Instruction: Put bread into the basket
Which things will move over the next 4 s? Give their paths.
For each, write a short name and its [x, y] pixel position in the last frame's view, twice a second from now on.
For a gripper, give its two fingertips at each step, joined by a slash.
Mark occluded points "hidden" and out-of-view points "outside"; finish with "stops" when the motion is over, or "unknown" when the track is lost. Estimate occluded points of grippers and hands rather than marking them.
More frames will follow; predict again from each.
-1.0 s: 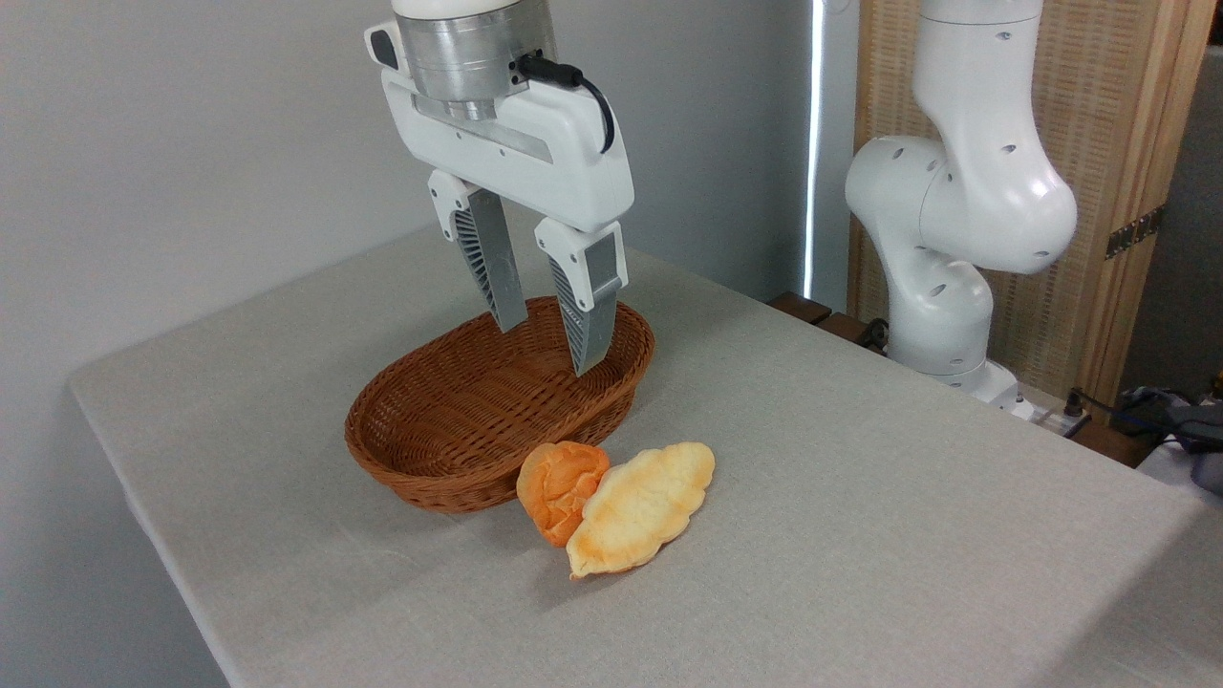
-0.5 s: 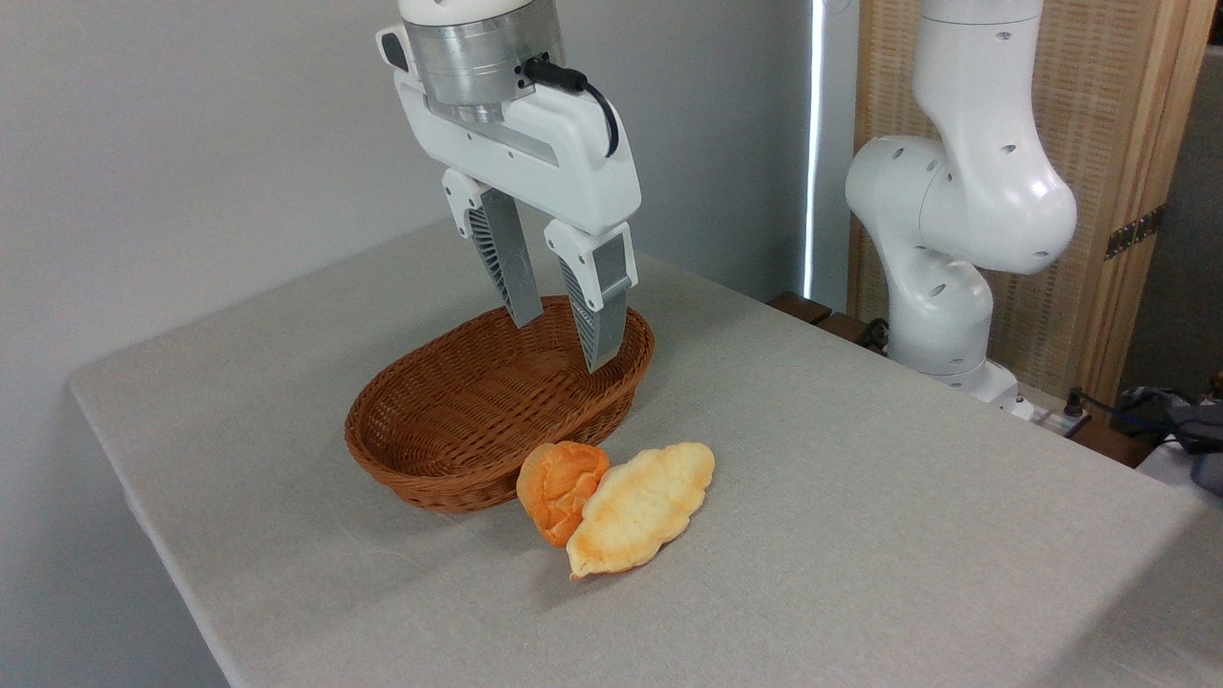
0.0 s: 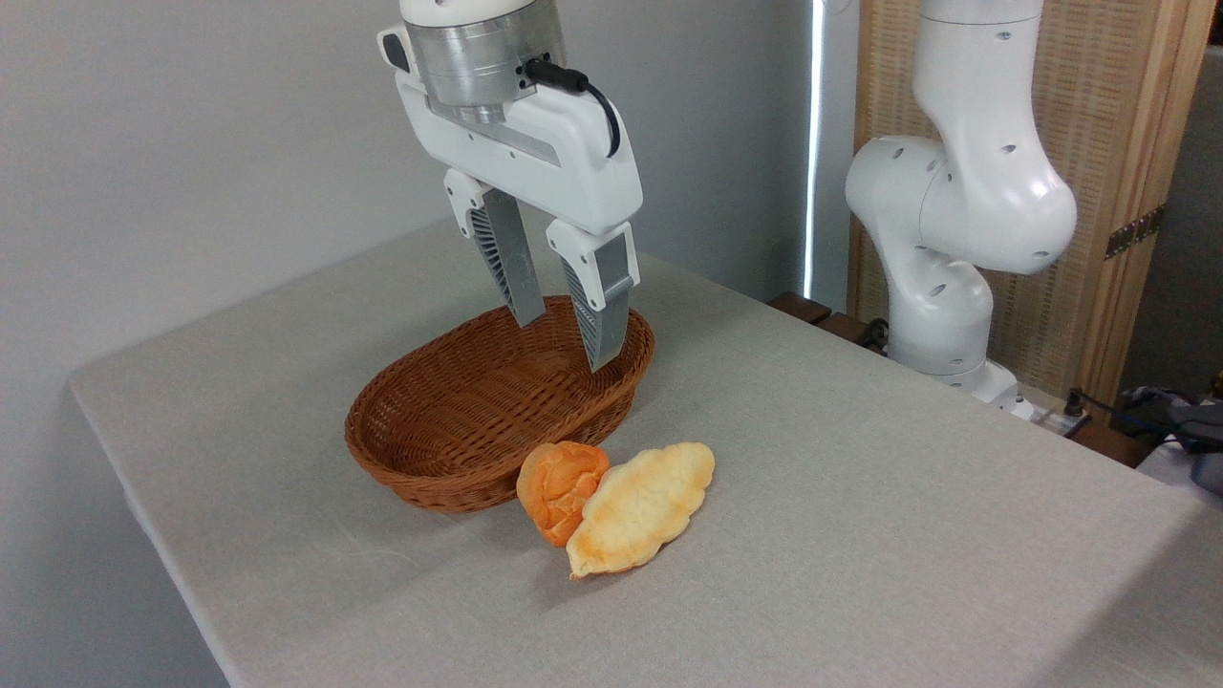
long pale yellow bread: [640, 508] [640, 508] [640, 508] [640, 508] [640, 510] [640, 512] [593, 464] [546, 415] [518, 386]
robot gripper: [526, 327]/[594, 371] [533, 333]/[600, 376] [585, 407]/[650, 451] [619, 447]/[678, 489] [627, 474]/[680, 513] [634, 501]/[682, 537] [592, 449]/[630, 480] [549, 398]/[578, 422] [524, 367]/[547, 388]

